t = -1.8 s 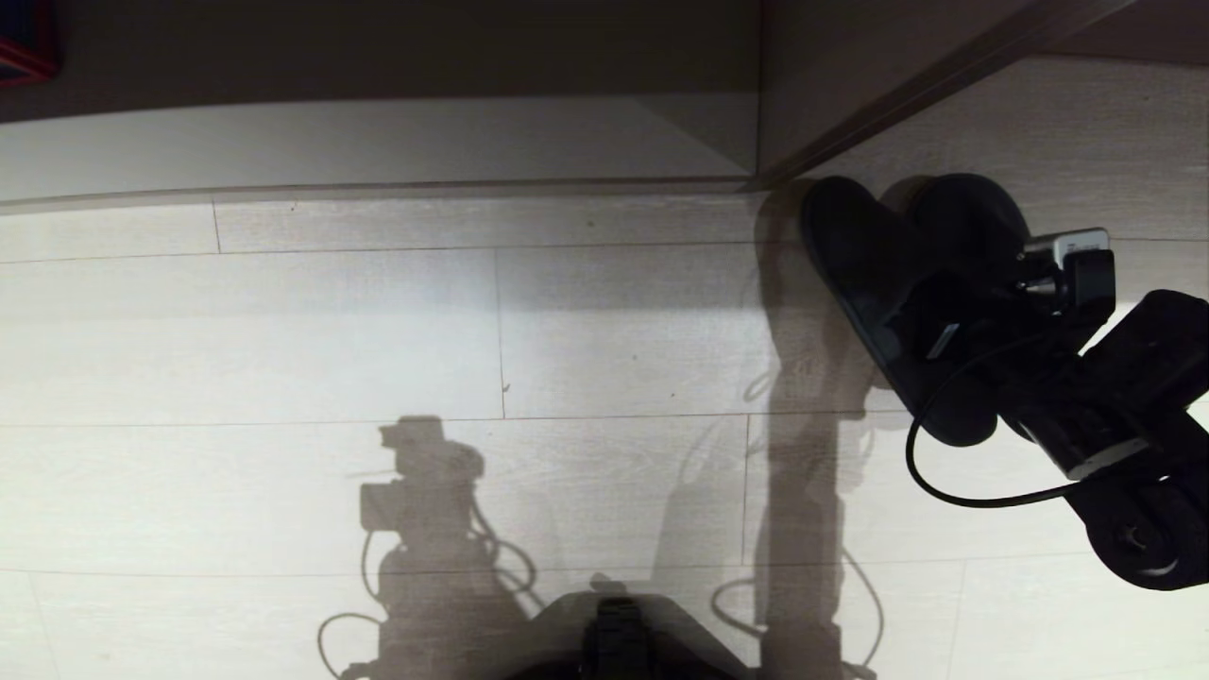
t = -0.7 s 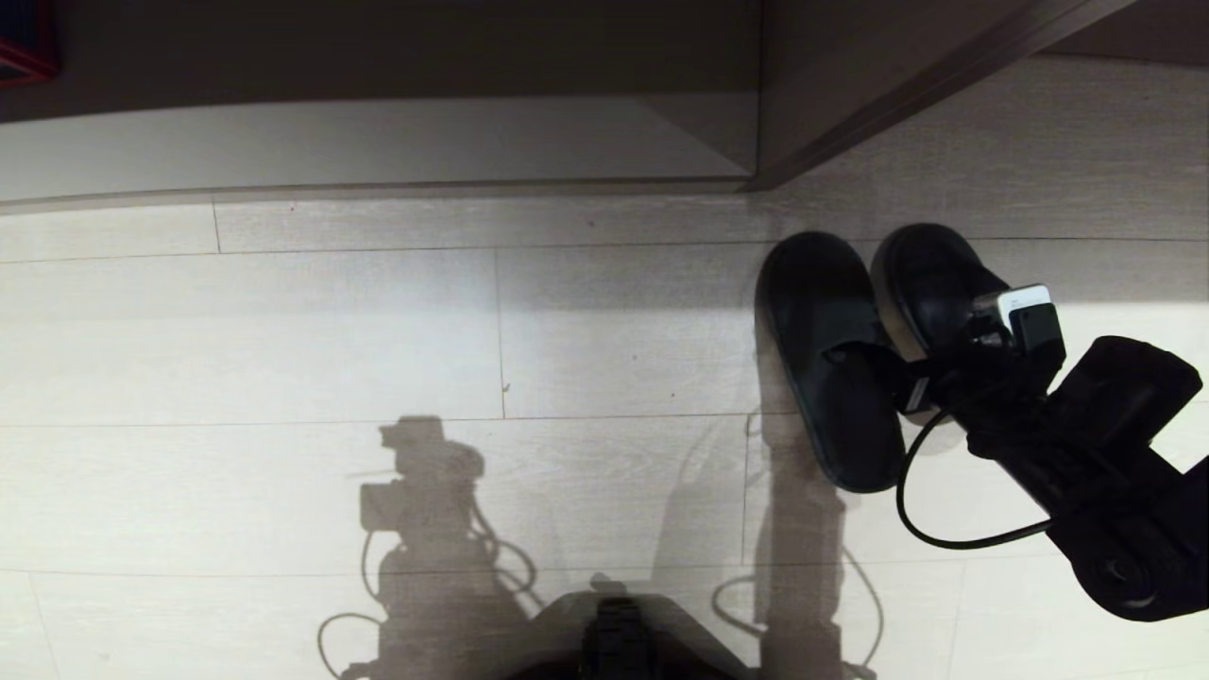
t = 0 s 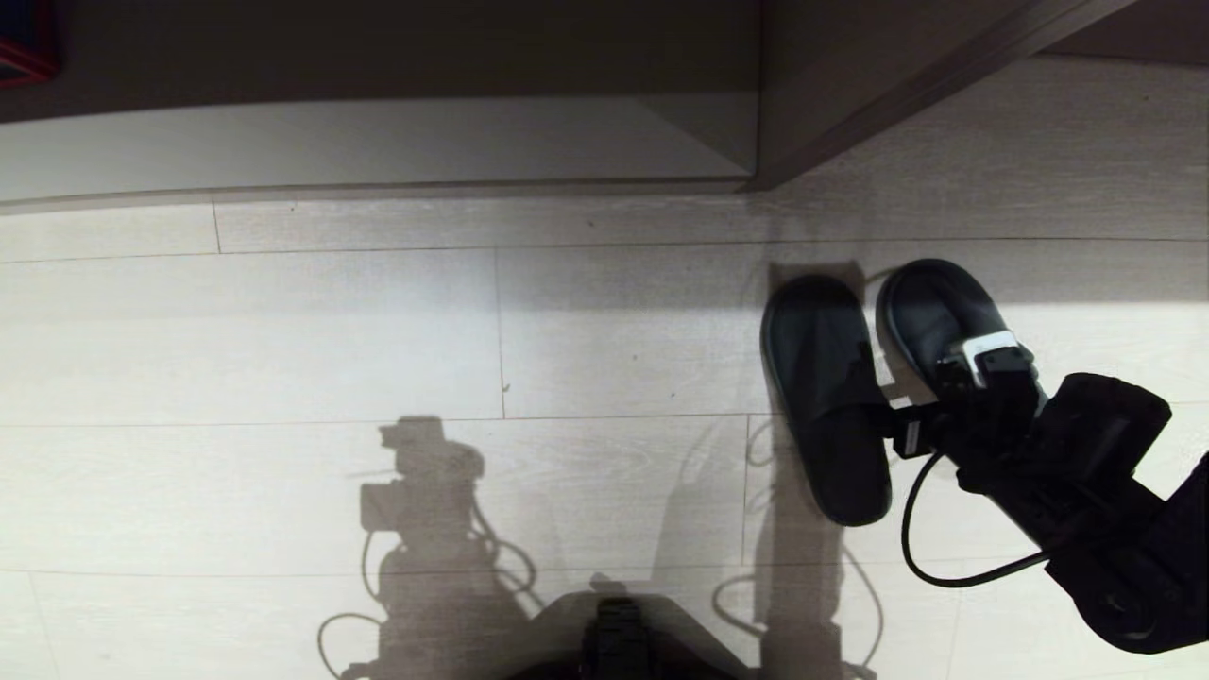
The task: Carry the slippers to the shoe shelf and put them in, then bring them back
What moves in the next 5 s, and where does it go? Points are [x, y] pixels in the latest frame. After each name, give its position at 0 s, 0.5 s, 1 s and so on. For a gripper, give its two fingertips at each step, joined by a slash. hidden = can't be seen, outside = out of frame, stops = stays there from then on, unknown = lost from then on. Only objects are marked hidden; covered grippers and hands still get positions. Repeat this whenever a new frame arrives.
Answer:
dark grey slipper: [827, 397] [824, 373] [826, 358] stops
dark grey slipper: [960, 370] [949, 345] [943, 332] [939, 322] stops
robot's right gripper: [861, 387]/[947, 364] [854, 354]/[942, 339] [855, 348]/[945, 339] [867, 343]/[964, 330] [870, 346]/[969, 333] [879, 401]/[979, 382] [862, 426]/[952, 397] [797, 396]/[840, 377] [732, 357]/[734, 357] [745, 320]/[748, 320] [764, 284]/[767, 283]

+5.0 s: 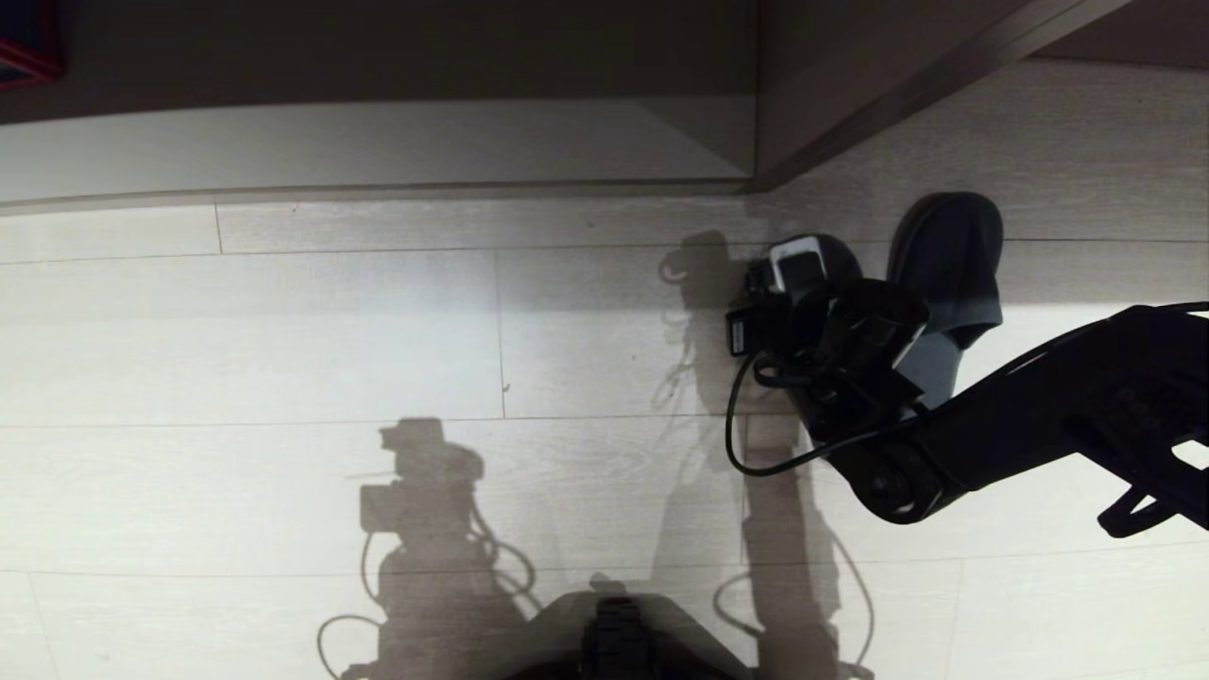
dark grey slipper: [829, 349] [845, 348] [859, 348] [859, 348] [859, 348] [859, 348] [859, 348] [859, 348] [856, 351] [830, 374] [811, 397]
dark grey slipper: [943, 314] [945, 317] [960, 323] [960, 323] [960, 323] [960, 323] [960, 323] [960, 323] [955, 326] [919, 352] [890, 377]
robot's right gripper: [764, 284]/[767, 283] [811, 275]/[814, 274] [807, 253]/[810, 253] [818, 240]/[821, 239] [941, 230]/[944, 229] outside outside outside outside stops

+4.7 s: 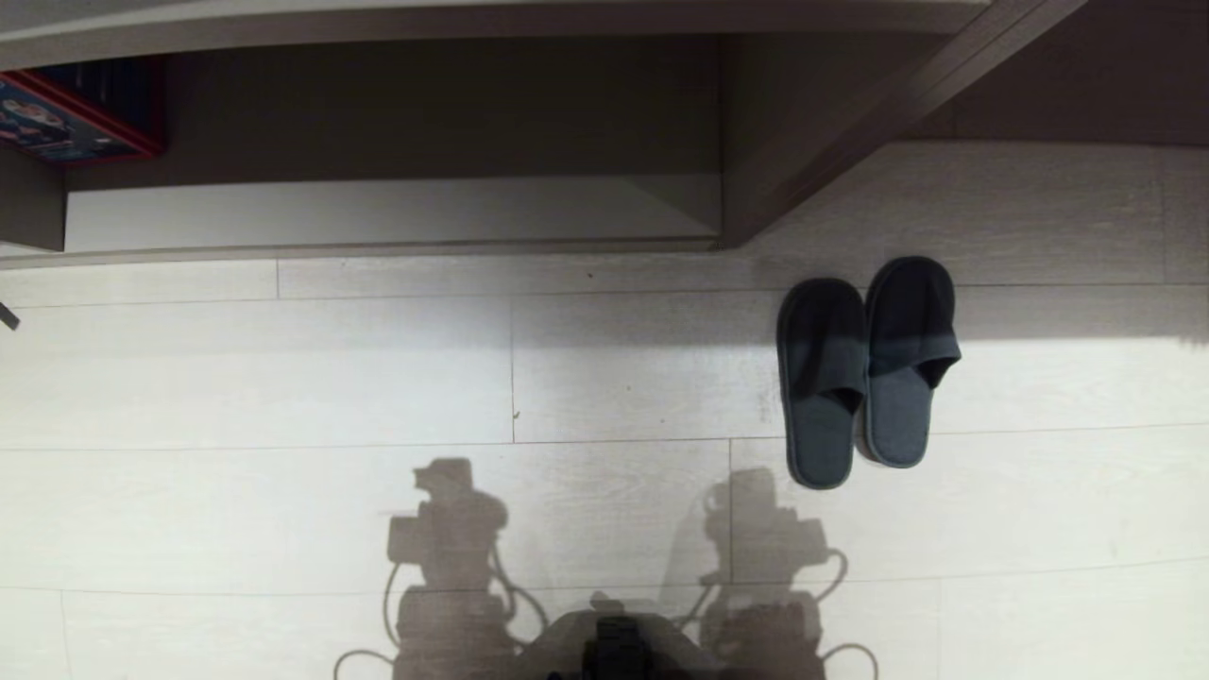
dark grey slipper: [822, 382] [805, 405] [789, 429] [776, 453] [766, 477] [758, 502] [751, 528] [748, 555] [746, 582] [744, 611] [743, 642]
dark grey slipper: [907, 361] [882, 385] [858, 410] [840, 435] [826, 460] [814, 485] [806, 511] [801, 538] [797, 565] [792, 594] [792, 628]

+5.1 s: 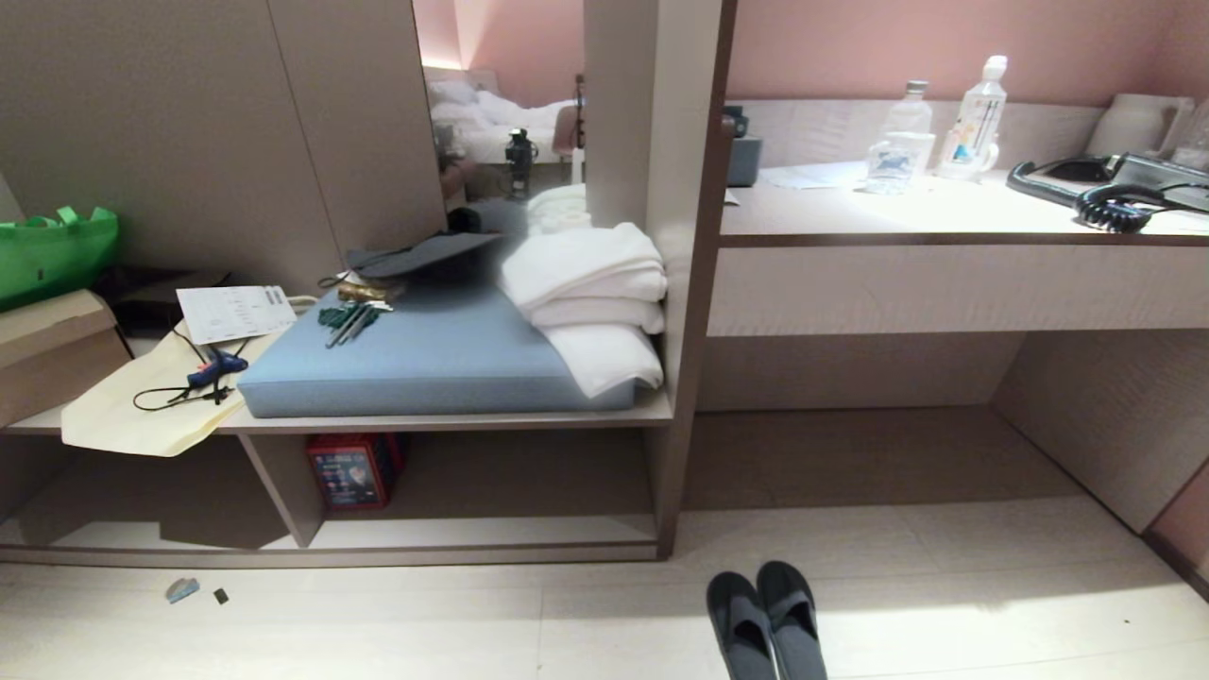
dark grey slipper: [742, 646] [739, 654] [752, 659] [795, 658] [841, 655] [884, 652] [891, 652] [885, 634] [863, 591] [842, 556] [824, 522]
dark grey slipper: [792, 633] [787, 641] [800, 645] [843, 643] [886, 640] [928, 637] [934, 637] [925, 616] [899, 576] [878, 542] [857, 512]

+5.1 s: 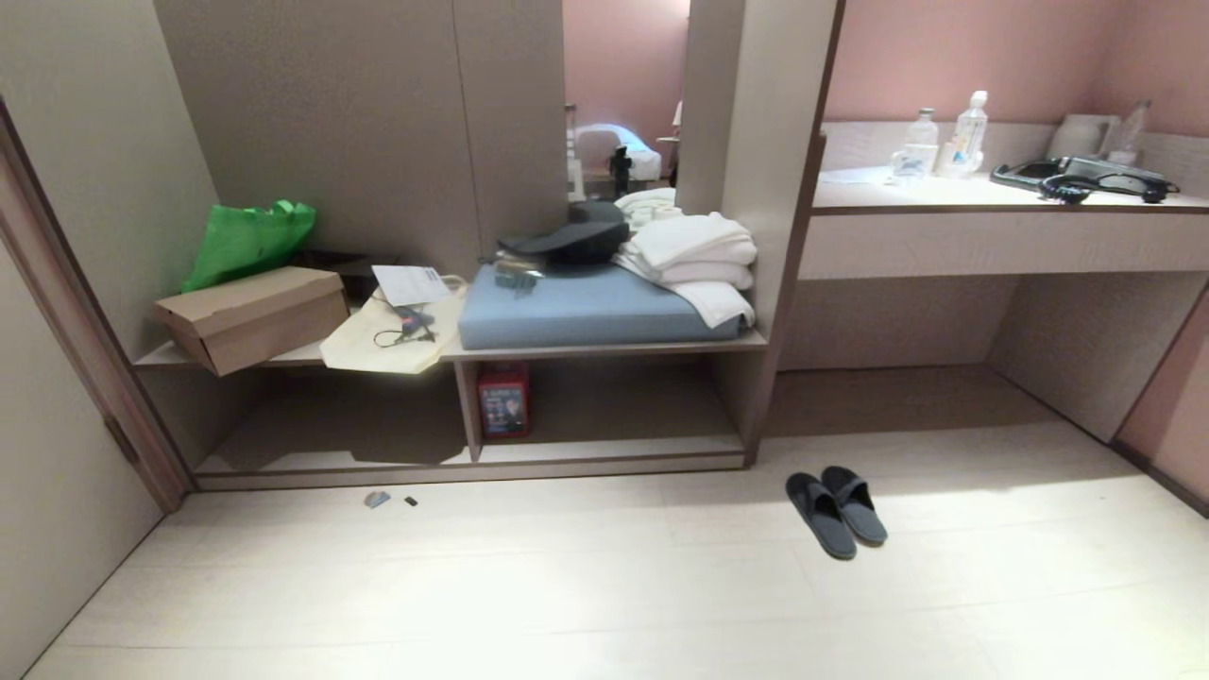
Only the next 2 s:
dark grey slipper: [820, 514] [806, 487] [793, 463] [786, 451] [784, 446]
dark grey slipper: [852, 504] [836, 478] [823, 455] [816, 444] [812, 440]

